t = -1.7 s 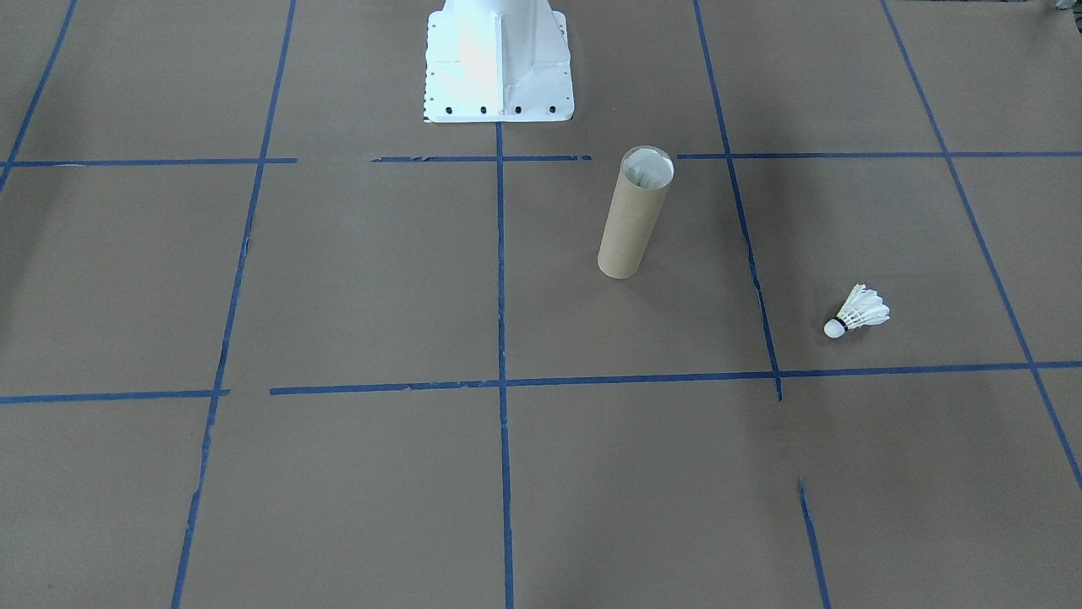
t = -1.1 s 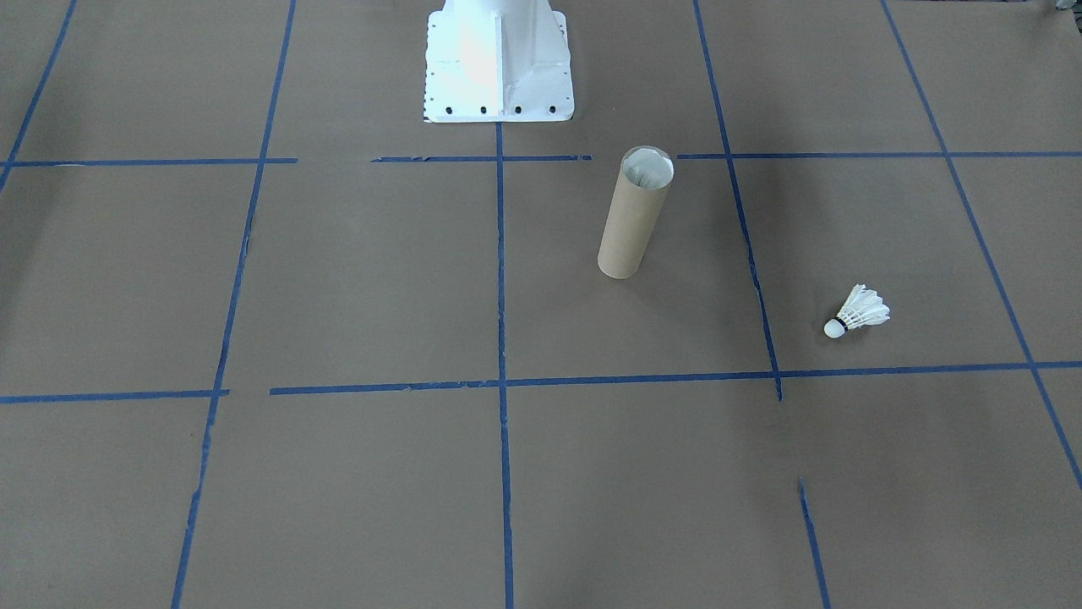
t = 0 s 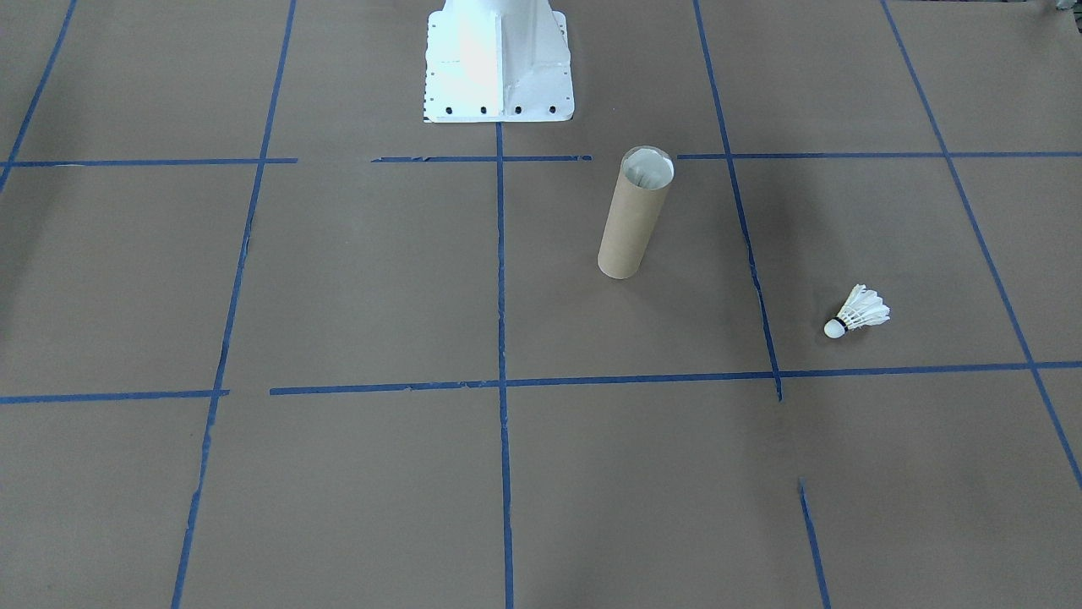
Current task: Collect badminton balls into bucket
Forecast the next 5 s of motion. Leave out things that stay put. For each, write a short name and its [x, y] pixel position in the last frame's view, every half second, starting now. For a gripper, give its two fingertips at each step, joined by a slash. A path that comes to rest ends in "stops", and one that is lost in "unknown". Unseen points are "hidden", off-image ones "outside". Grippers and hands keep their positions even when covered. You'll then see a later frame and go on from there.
white feather shuttlecock: [859, 311] [859, 311] [859, 311] [859, 311] [859, 311] [859, 311] [859, 311] [859, 311] [852, 307] [840, 300] [828, 293]
black robot gripper: outside outside outside [961, 279]/[969, 286] [916, 277]/[925, 284] [885, 279]/[894, 285] [872, 286]/[881, 292] [859, 293]/[868, 298] [848, 293]/[857, 298] [838, 287]/[847, 292] [828, 281]/[837, 286]

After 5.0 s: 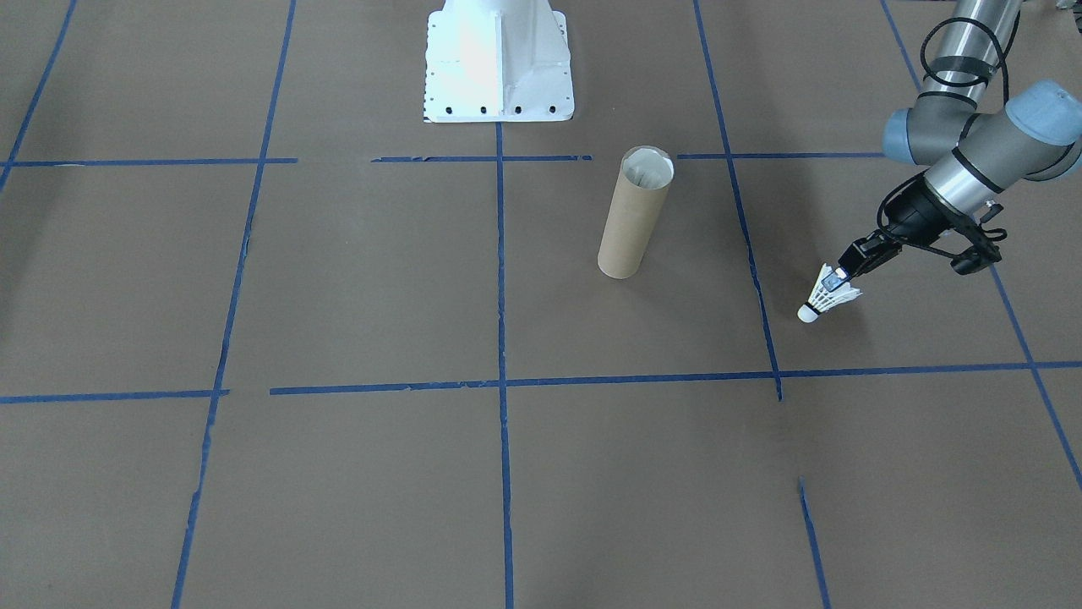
white feather shuttlecock: [828, 293] [804, 252] [780, 211] [754, 175] [721, 169] [687, 163] [660, 159] [652, 159] [651, 162] stops
black robot gripper: [828, 281]/[837, 286] [799, 239]/[808, 244] [769, 198]/[779, 202] [739, 162]/[749, 165] [706, 158]/[716, 161] [673, 155]/[683, 157] [648, 153]/[658, 154] [647, 156]/[657, 158] [682, 167]/[691, 171] [717, 179]/[725, 184] [742, 188]/[749, 193]

